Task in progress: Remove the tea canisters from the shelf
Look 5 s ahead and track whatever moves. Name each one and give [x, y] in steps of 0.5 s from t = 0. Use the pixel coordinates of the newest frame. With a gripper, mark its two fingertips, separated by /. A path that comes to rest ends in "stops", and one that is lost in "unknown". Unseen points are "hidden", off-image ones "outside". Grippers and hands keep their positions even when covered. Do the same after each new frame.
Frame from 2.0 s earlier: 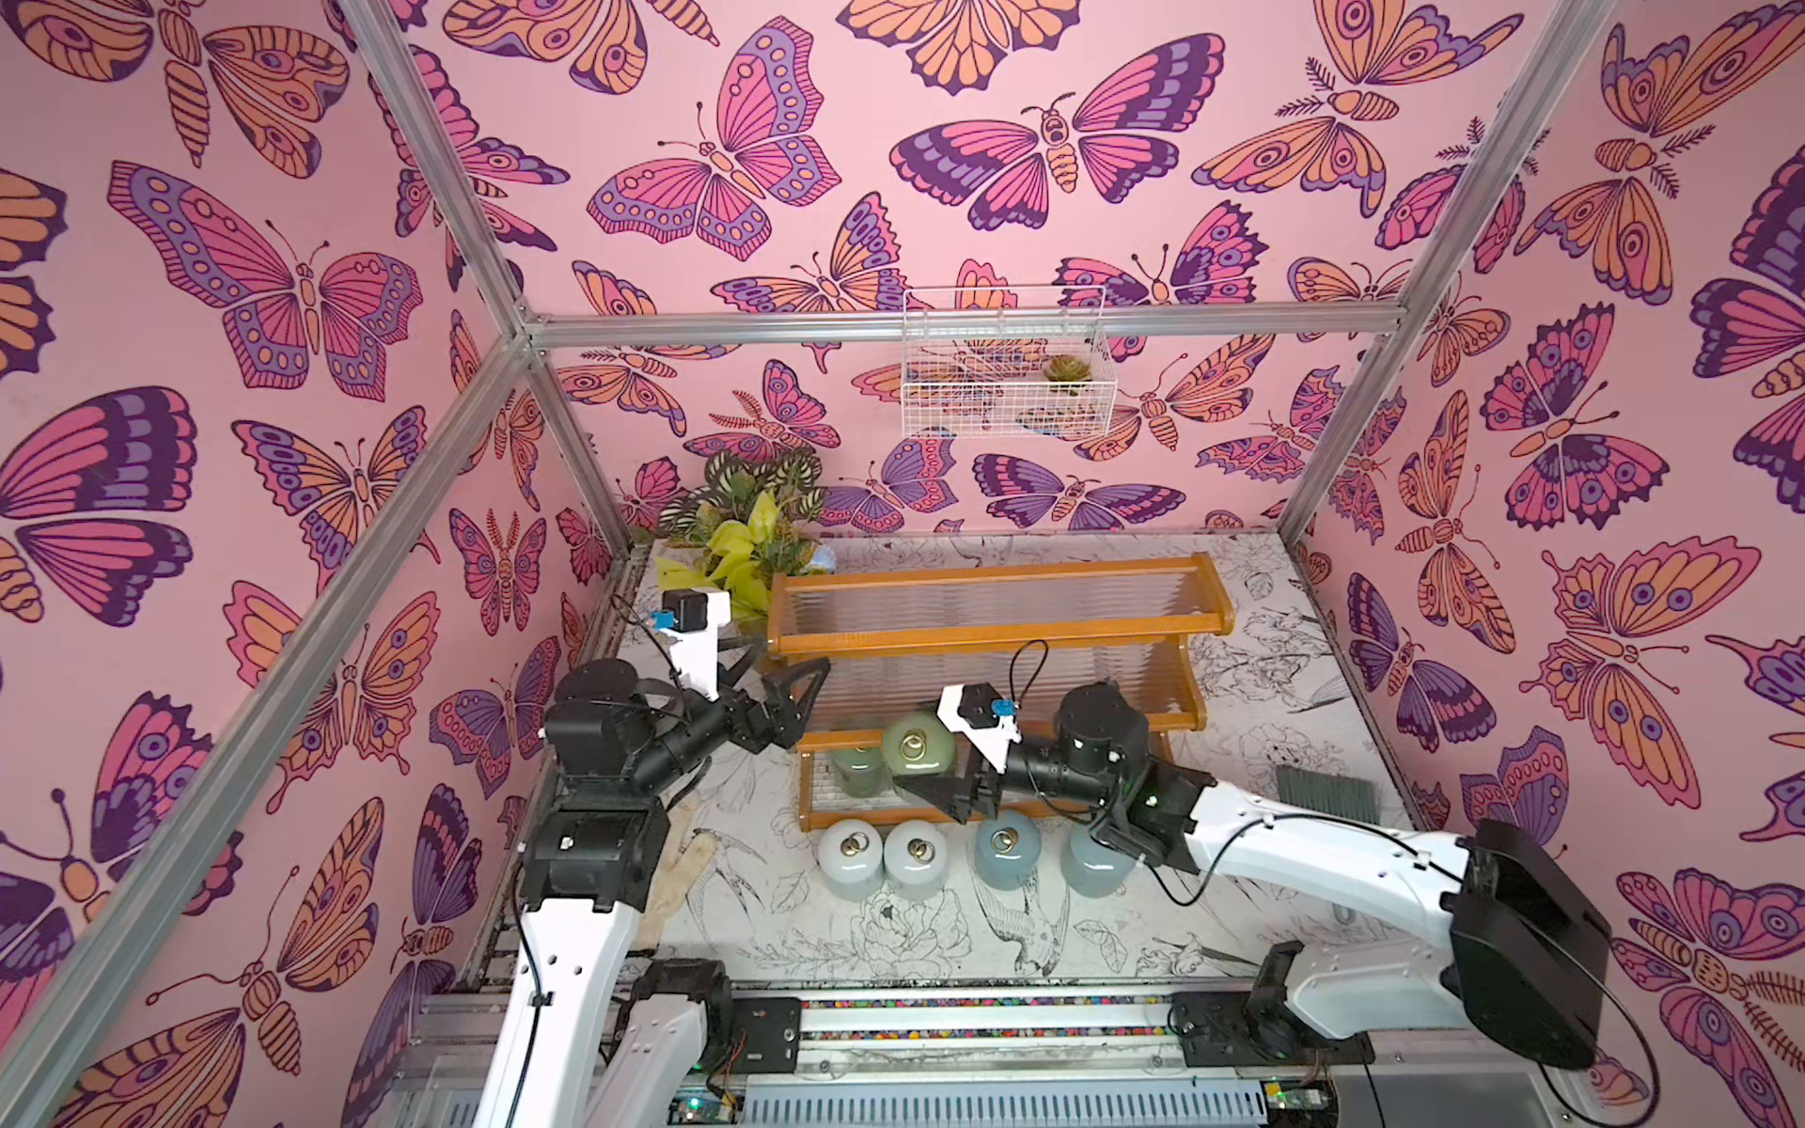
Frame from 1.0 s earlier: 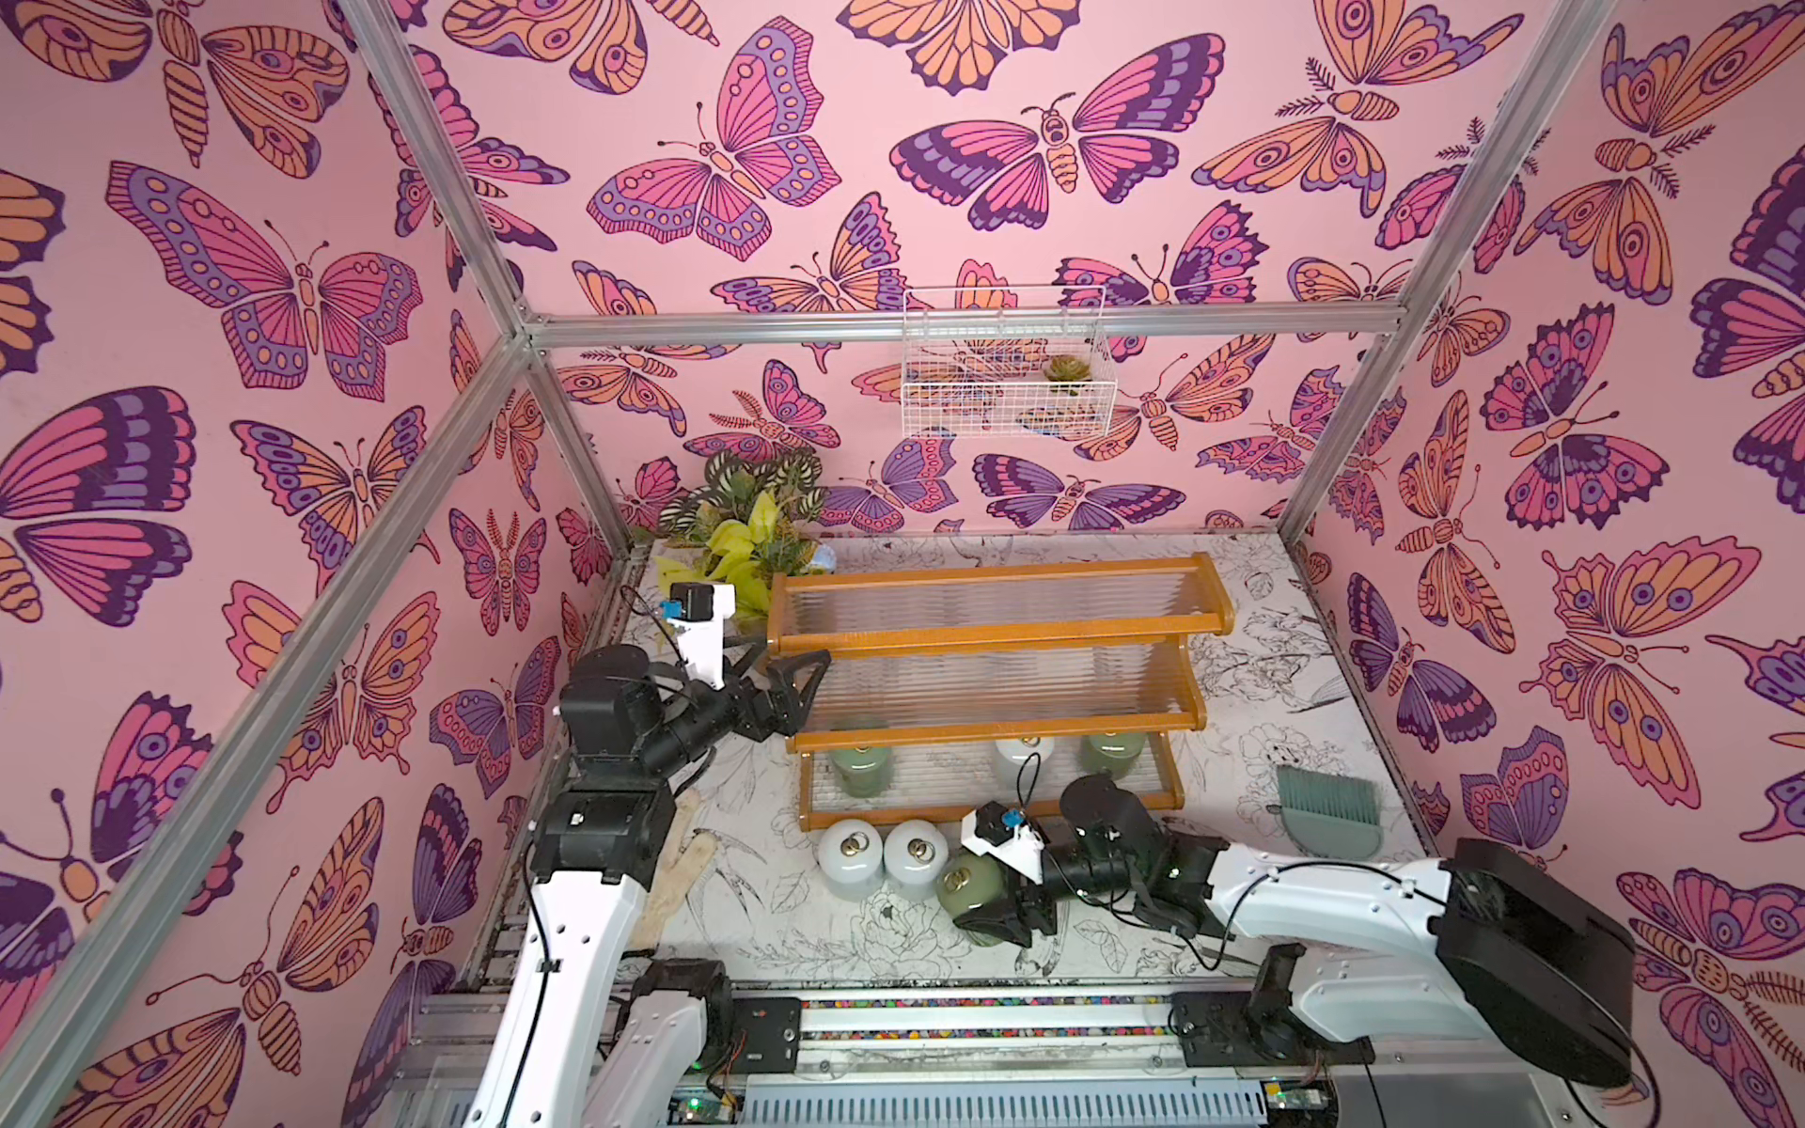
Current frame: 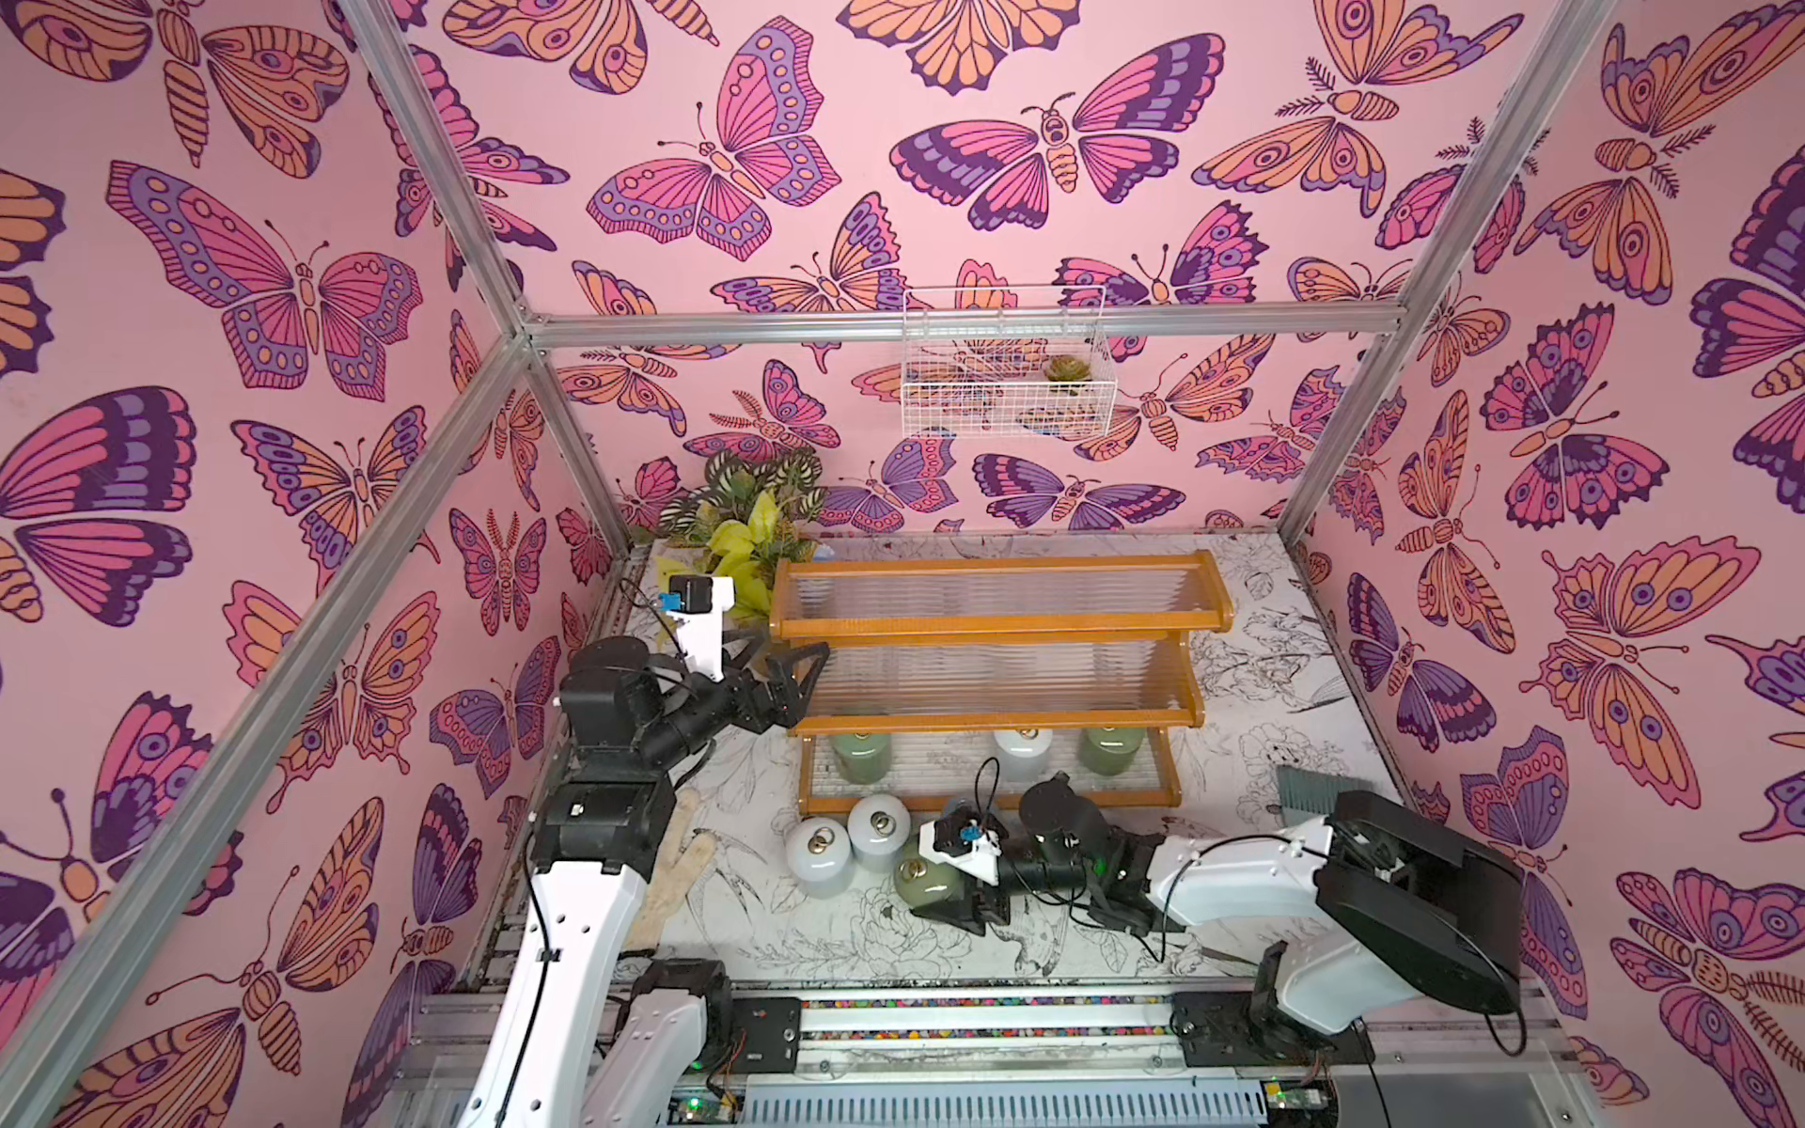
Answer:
large green tea canister: [928, 880] [911, 911] [880, 900] stops
robot's left gripper: [764, 633]/[826, 648] [764, 633]/[826, 647] [765, 633]/[826, 647] [765, 633]/[826, 647] [763, 633]/[825, 647] [752, 635]/[817, 648] [753, 666]/[819, 675] [771, 693]/[819, 693] [771, 693]/[814, 689] [775, 693]/[824, 689] [778, 685]/[829, 680]
robot's right gripper: [914, 912]/[917, 845] [901, 947]/[897, 878] [864, 933]/[864, 864] [865, 935]/[865, 859] [860, 922]/[859, 831] [882, 836]/[901, 746] [950, 772]/[988, 704] [1038, 711]/[1056, 699] [1131, 709]/[1133, 709] [1177, 729]/[1179, 729] [1167, 722]/[1173, 723]

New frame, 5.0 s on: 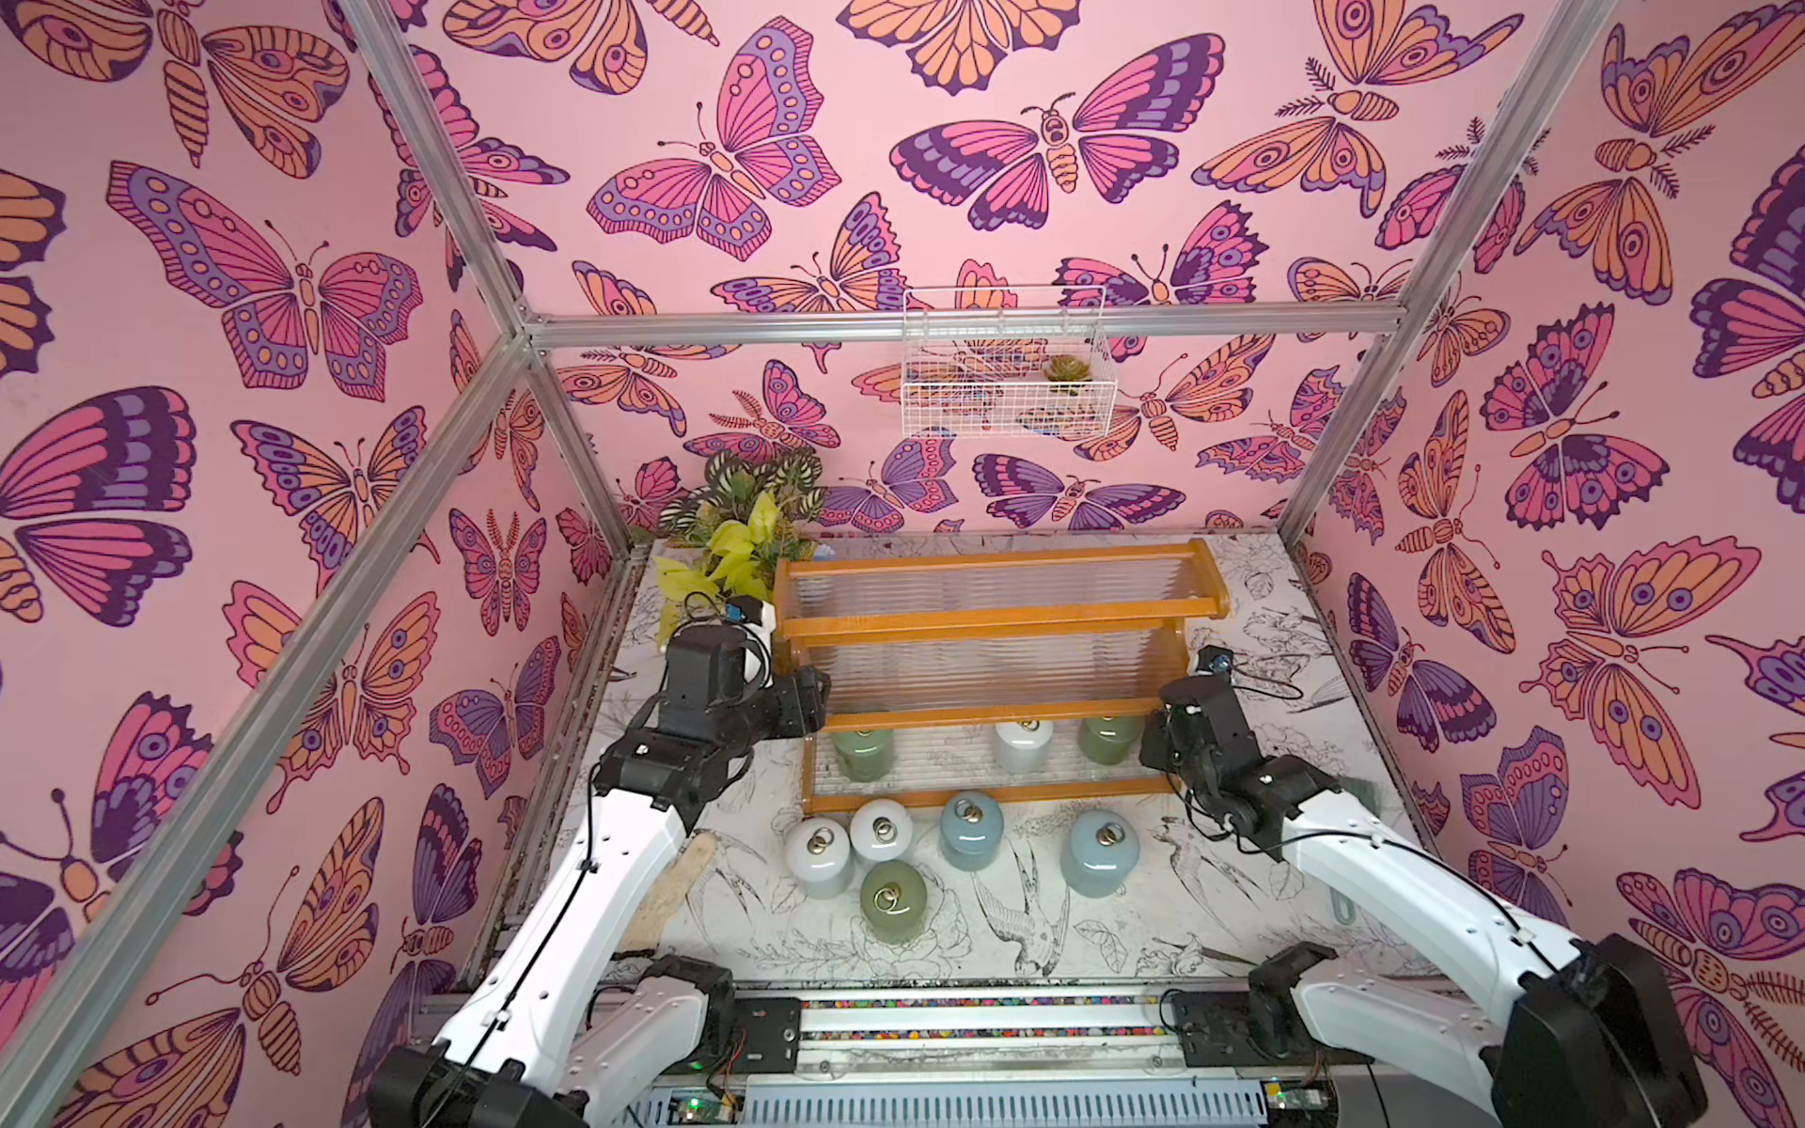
olive green tea canister: [1108, 733] [1101, 700] [1099, 691] [1097, 688] [1097, 690] [1097, 689] [1097, 688] [1106, 697] [1128, 722] [1134, 756] [1137, 773]
small white tea canister: [1021, 742] [1021, 713] stops
robot's right gripper: [1167, 722]/[1173, 723] [1142, 687]/[1162, 692] [1112, 673]/[1163, 682] [1095, 684]/[1155, 684] [1073, 687]/[1134, 678] [1068, 676]/[1126, 667] [1069, 675]/[1119, 667] [1083, 695]/[1136, 687] [1103, 715]/[1161, 712] [1111, 752]/[1168, 754] [1115, 759]/[1173, 766]

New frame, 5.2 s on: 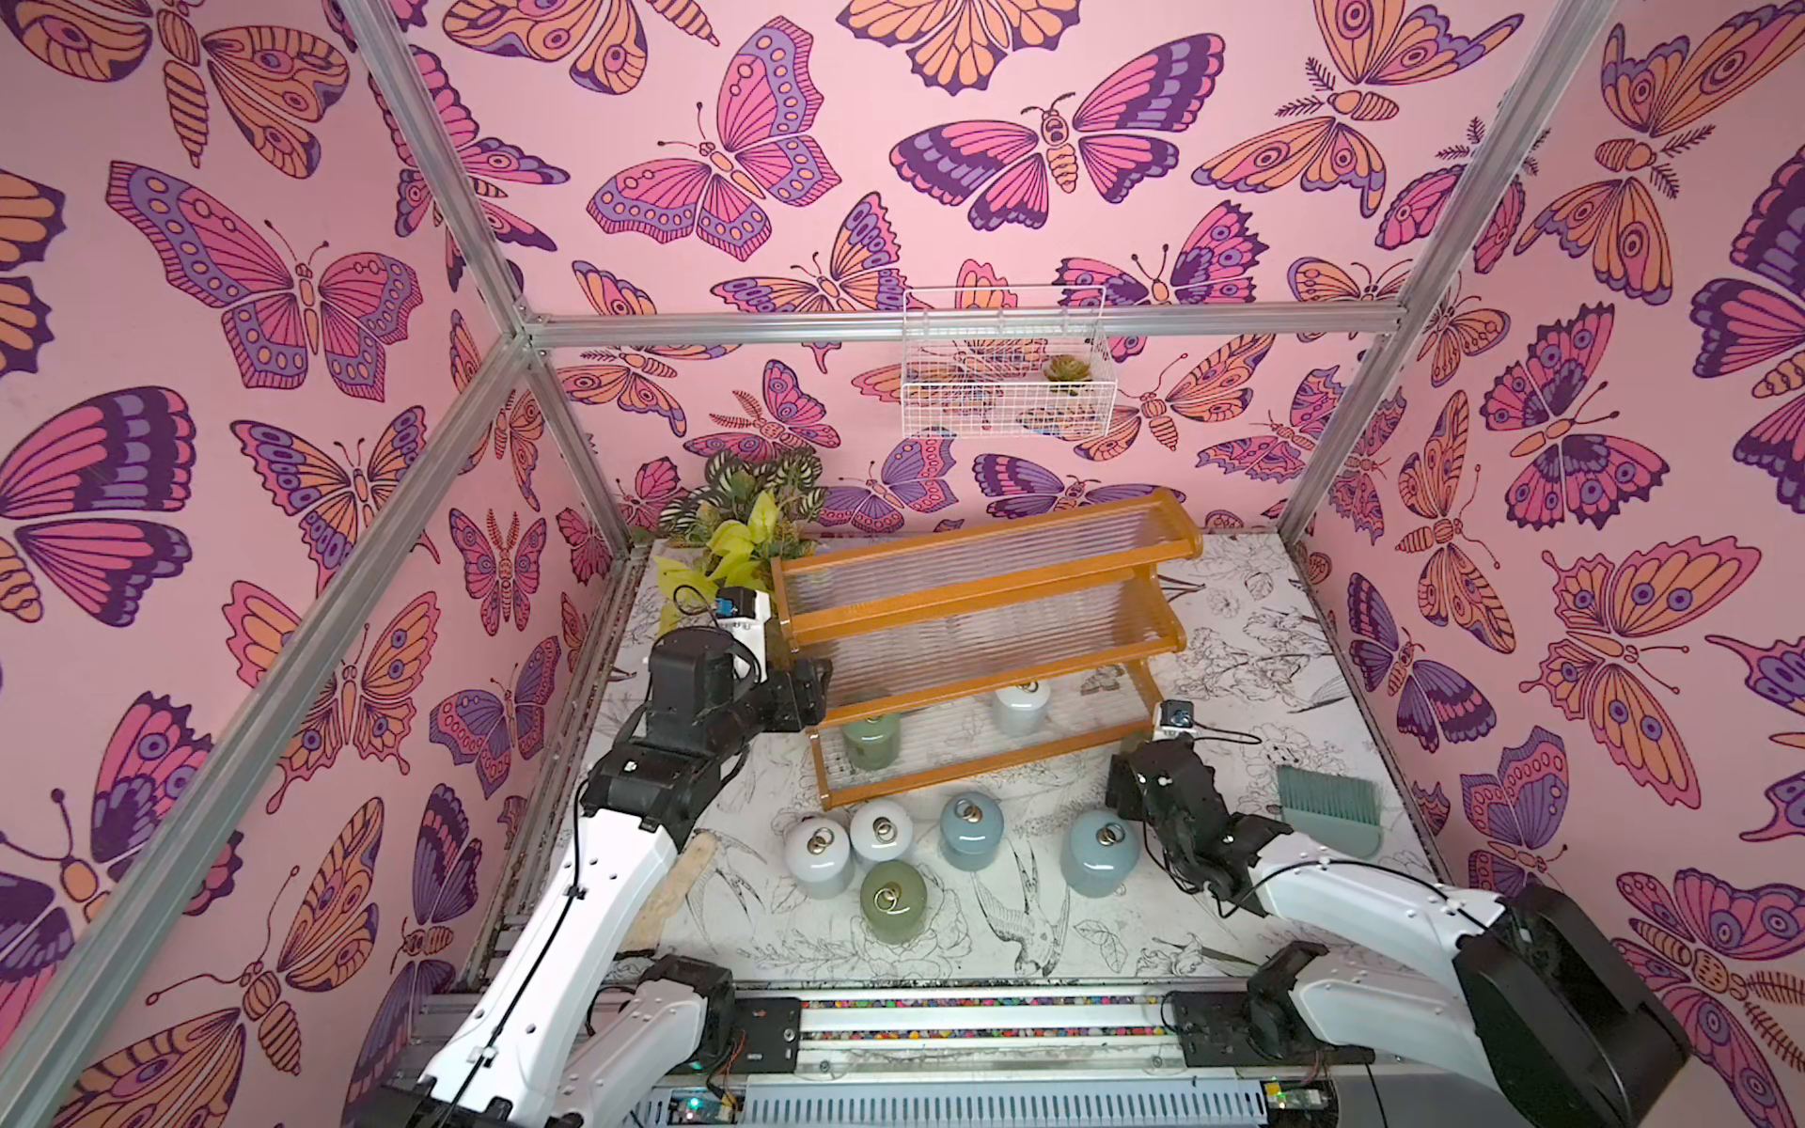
small white tea canister: [1021, 705] [1021, 705] [1021, 705] [1021, 705] [1021, 705] [1022, 710] [1026, 736] [1031, 772] [1037, 778] [1041, 781] hidden
robot's right gripper: [1115, 760]/[1173, 767] [1110, 746]/[1182, 754] [1045, 695]/[1114, 686] [990, 704]/[1052, 683] [991, 690]/[1045, 674] [991, 699]/[1041, 678] [990, 746]/[1033, 714] [995, 788]/[1036, 753] [994, 790]/[1037, 753] [987, 759]/[1042, 713] [890, 758]/[936, 703]

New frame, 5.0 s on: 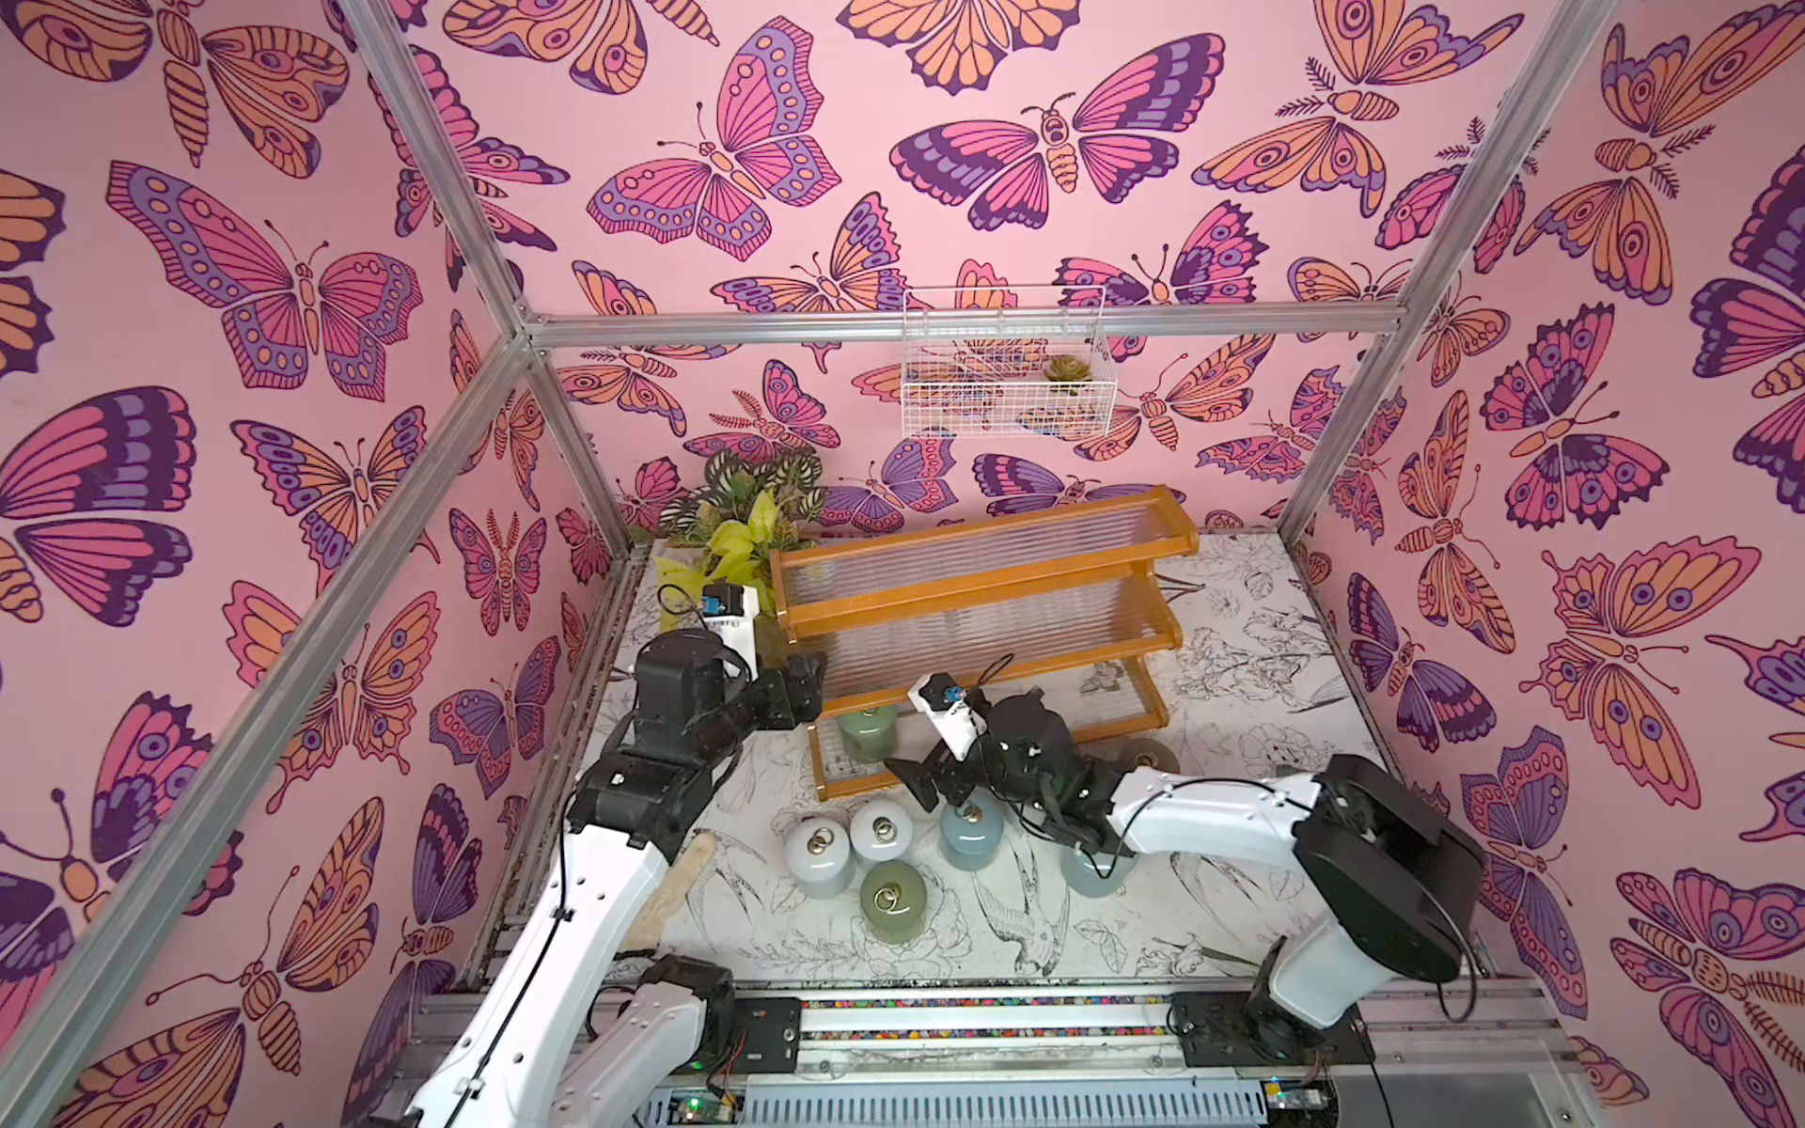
light green tea canister: [869, 730] [867, 730] [865, 729] [864, 729] [873, 737] [893, 756] [902, 751] [921, 747] [945, 752] [973, 750] [1005, 752]
robot's right gripper: [886, 760]/[932, 705] [850, 754]/[896, 704] [830, 729]/[880, 686] [838, 721]/[881, 686] [846, 739]/[885, 696] [869, 762]/[907, 717] [883, 755]/[923, 710] [894, 746]/[936, 703] [917, 774]/[957, 728] [948, 765]/[992, 723] [992, 761]/[1044, 730]

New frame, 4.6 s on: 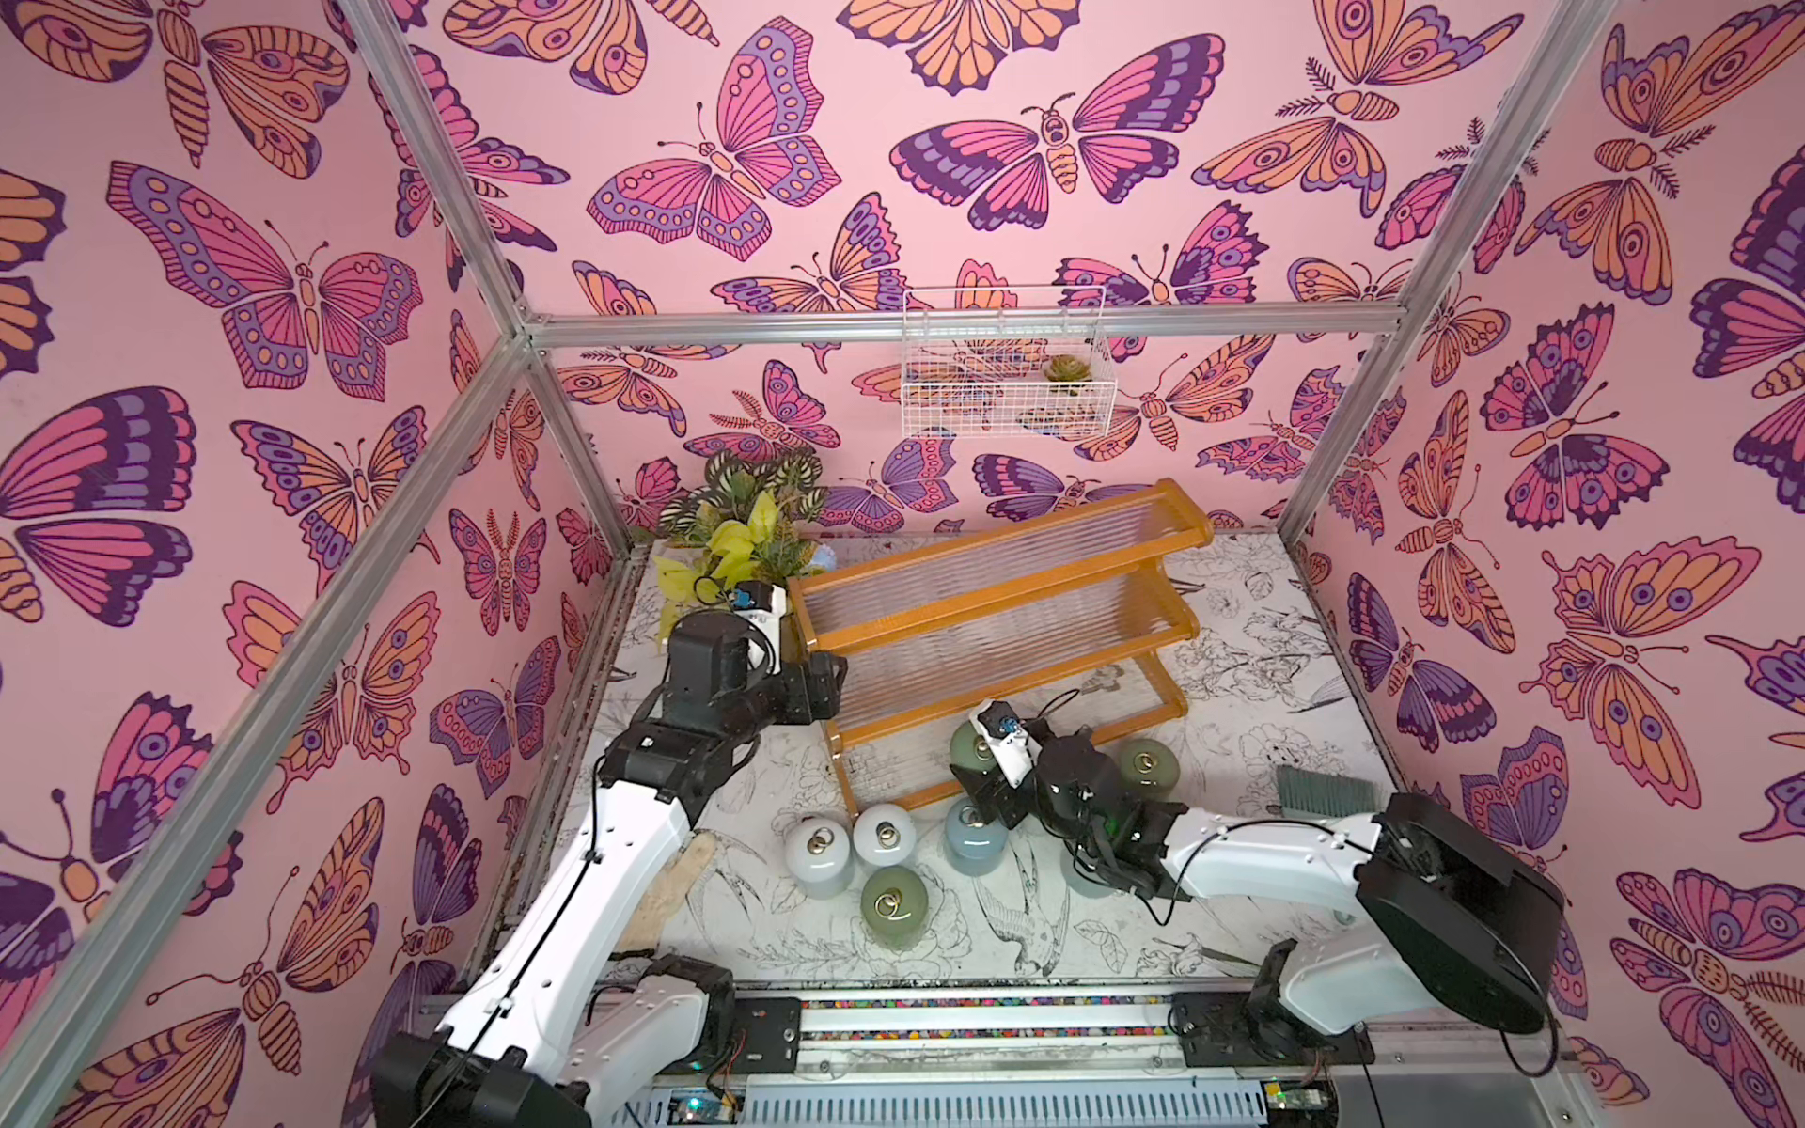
light green tea canister: [979, 750] [1009, 752] [1022, 759] [1007, 756] [1021, 773] stops
robot's left gripper: [783, 664]/[844, 663] [781, 662]/[842, 662] [780, 663]/[841, 662] [779, 662]/[841, 660] [782, 658]/[844, 658] [780, 649]/[842, 648] [782, 646]/[845, 645] [778, 643]/[850, 644] [775, 629]/[847, 633] [711, 633]/[794, 622] [625, 778]/[699, 731]
robot's right gripper: [953, 766]/[998, 724] [994, 759]/[1046, 729] [993, 769]/[1044, 739] [977, 764]/[1026, 733] [995, 786]/[1044, 753] [983, 781]/[1032, 749] [978, 781]/[1026, 748] [986, 792]/[1032, 757] [969, 766]/[1026, 724] [1127, 649]/[1206, 646] [1250, 678]/[1330, 701]

